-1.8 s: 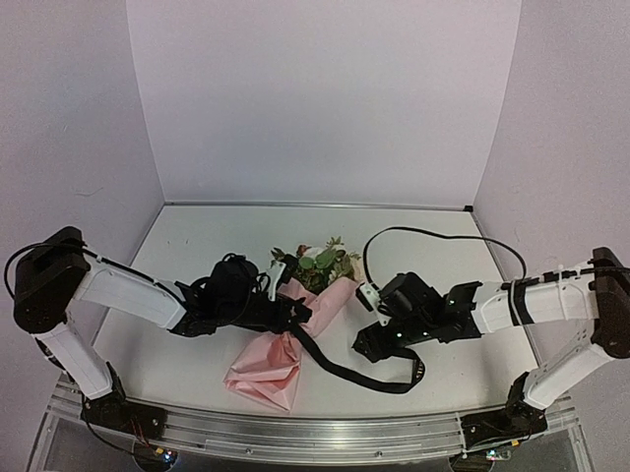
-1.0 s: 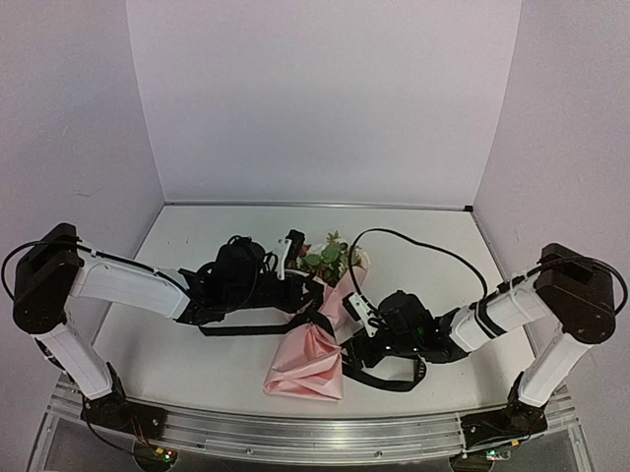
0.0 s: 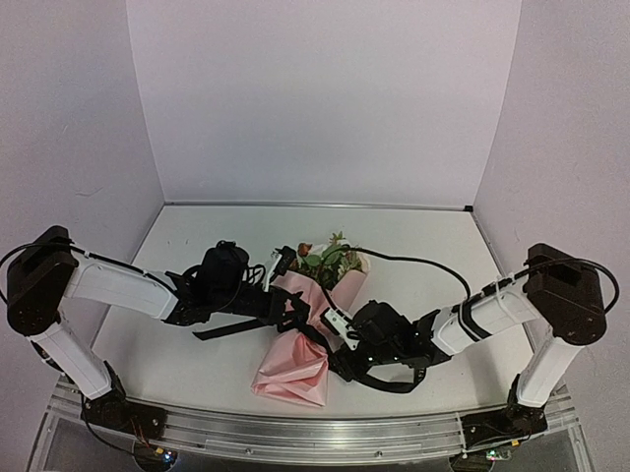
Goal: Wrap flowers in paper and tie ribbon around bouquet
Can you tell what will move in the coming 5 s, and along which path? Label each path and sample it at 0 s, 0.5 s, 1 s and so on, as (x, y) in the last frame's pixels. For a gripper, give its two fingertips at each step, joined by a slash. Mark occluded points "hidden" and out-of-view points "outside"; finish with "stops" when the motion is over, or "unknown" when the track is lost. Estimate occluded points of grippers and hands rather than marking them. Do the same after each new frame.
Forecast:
black printed ribbon: (323, 346) (321, 348) (319, 350) stops
left gripper: (303, 294)/(303, 314) (296, 298)/(296, 314) (290, 302)/(289, 314) (283, 306)/(282, 314) (280, 310)/(278, 314) (275, 304)/(271, 311) (269, 299)/(267, 302) (274, 308)/(273, 311) (271, 311)/(269, 315) (250, 319)/(248, 323) (246, 345)/(244, 349)
right gripper: (329, 360)/(345, 380) (319, 354)/(333, 372) (310, 347)/(322, 364) (301, 341)/(310, 357) (294, 339)/(301, 353) (299, 343)/(306, 357) (300, 343)/(307, 357) (301, 344)/(309, 359) (299, 345)/(309, 361) (302, 344)/(311, 361) (309, 341)/(321, 362)

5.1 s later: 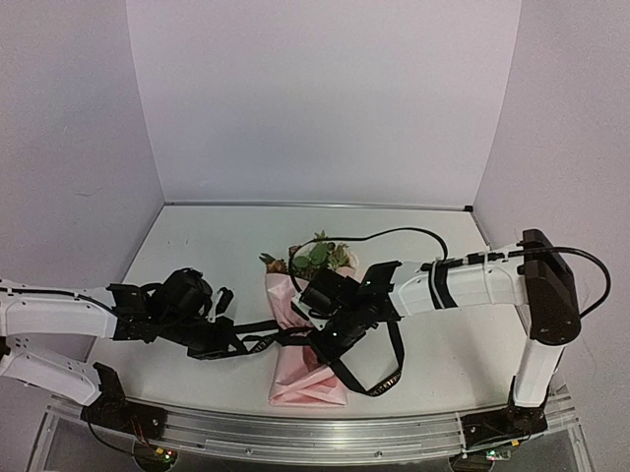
bouquet wrapped in pink paper: (310, 320) (305, 320) (305, 320) (305, 320) (305, 320) (305, 320) (305, 320) (304, 319) (300, 319) stops
black printed ribbon: (315, 351) (315, 352) (307, 357) (307, 357) (307, 357) (307, 357) (307, 357) (305, 355) (298, 355) (294, 354) (293, 354)
left gripper: (246, 349)/(244, 353) (248, 346)/(246, 350) (255, 289)/(253, 294) (290, 317)/(287, 321) (292, 328)/(287, 332) (291, 327)/(285, 332) (291, 328)/(278, 332) (297, 323)/(289, 325) (296, 322)/(290, 324) (286, 317)/(280, 320) (284, 316)/(278, 320)
right gripper: (310, 340)/(323, 362) (309, 341)/(322, 361) (300, 348)/(316, 369) (332, 336)/(348, 352) (329, 338)/(345, 353) (329, 338)/(345, 353) (329, 338)/(345, 353) (327, 341)/(345, 355) (309, 351)/(324, 359) (292, 356)/(307, 368) (288, 358)/(304, 372)

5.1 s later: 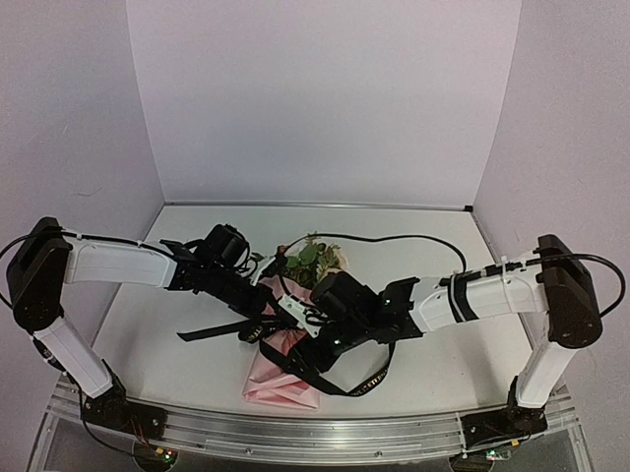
bouquet wrapped in pink paper: (295, 320) (295, 320) (296, 320) (297, 320) (297, 320) (297, 320) (306, 323) stops
black printed ribbon: (292, 354) (292, 354) (292, 355) (296, 356) (297, 357) (297, 357) (303, 352) (305, 346) (302, 344) stops
left gripper: (283, 317)/(278, 321) (283, 317)/(278, 321) (283, 317)/(278, 321) (277, 318)/(271, 322) (264, 325)/(261, 329) (261, 347)/(256, 358) (291, 321)/(286, 328) (302, 311)/(297, 316) (289, 315)/(284, 320) (273, 329)/(269, 335) (265, 337)/(260, 343)
right gripper: (287, 359)/(303, 373) (286, 360)/(302, 373) (281, 373)/(304, 382) (293, 365)/(315, 379) (301, 361)/(325, 378) (301, 361)/(325, 378) (321, 364)/(346, 383) (317, 353)/(341, 373) (300, 343)/(320, 361) (296, 343)/(314, 358) (297, 343)/(314, 358)

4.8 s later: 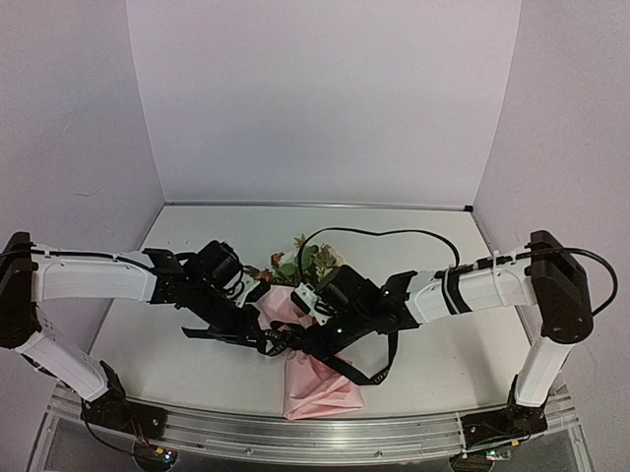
left gripper: (266, 341)/(262, 347) (265, 333)/(258, 338) (270, 325)/(260, 330) (287, 326)/(279, 332) (291, 331)/(281, 339) (288, 333)/(279, 343) (287, 334)/(279, 341) (285, 334)/(279, 340) (287, 330)/(282, 335) (290, 323)/(284, 328) (294, 323)/(283, 333)
right gripper: (296, 343)/(314, 358) (297, 344)/(315, 359) (300, 343)/(316, 359) (308, 348)/(321, 362) (314, 367)/(324, 372) (316, 369)/(326, 374) (316, 369)/(326, 374) (316, 369)/(326, 374) (317, 368)/(327, 373) (318, 359)/(330, 369) (300, 340)/(309, 349)

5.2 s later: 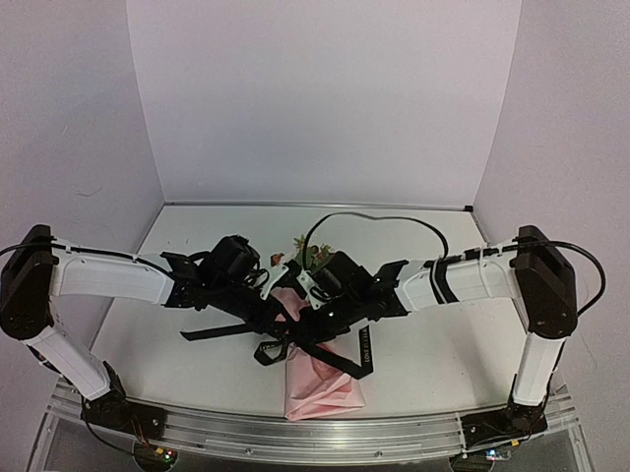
black printed ribbon: (291, 342) (291, 341) (290, 339) (290, 339) (290, 338) (291, 337) (292, 337) (293, 337) (295, 337) (301, 333) (303, 333)
left gripper: (295, 324)/(282, 335) (296, 327)/(286, 338) (297, 329)/(288, 339) (295, 323)/(288, 332) (294, 318)/(287, 324) (293, 314)/(287, 318) (295, 313)/(289, 318) (298, 313)/(291, 318) (302, 310)/(296, 315) (311, 300)/(307, 304) (320, 301)/(316, 305)
right gripper: (293, 332)/(300, 341) (296, 330)/(302, 341) (297, 328)/(304, 341) (297, 328)/(304, 341) (297, 328)/(304, 341) (297, 327)/(304, 341) (299, 327)/(307, 341) (301, 327)/(309, 340) (306, 326)/(315, 340) (320, 324)/(333, 341) (322, 335)/(340, 353)

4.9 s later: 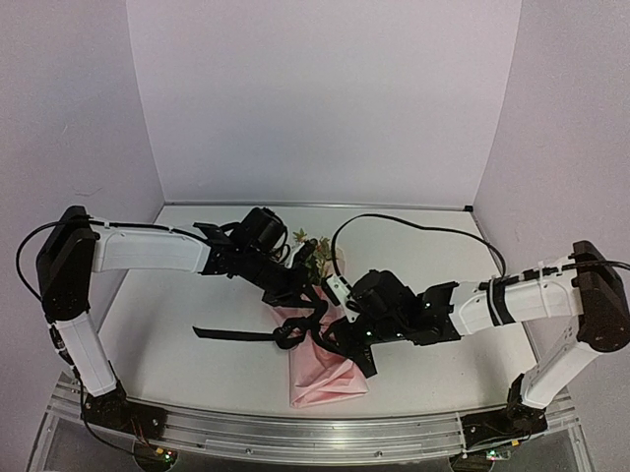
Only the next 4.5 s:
left gripper: (320, 303)/(315, 307) (323, 292)/(319, 296) (321, 291)/(317, 295) (316, 289)/(312, 293) (313, 291)/(309, 295) (310, 296)/(306, 300) (308, 301)/(304, 305) (308, 307)/(305, 311) (309, 311)/(306, 314) (306, 317)/(302, 320)
right gripper: (324, 335)/(342, 354) (315, 334)/(336, 351) (306, 331)/(327, 347) (303, 327)/(322, 346) (306, 323)/(323, 343) (313, 322)/(326, 338) (320, 322)/(329, 334) (342, 332)/(352, 341) (341, 336)/(355, 343) (329, 359)/(345, 361)

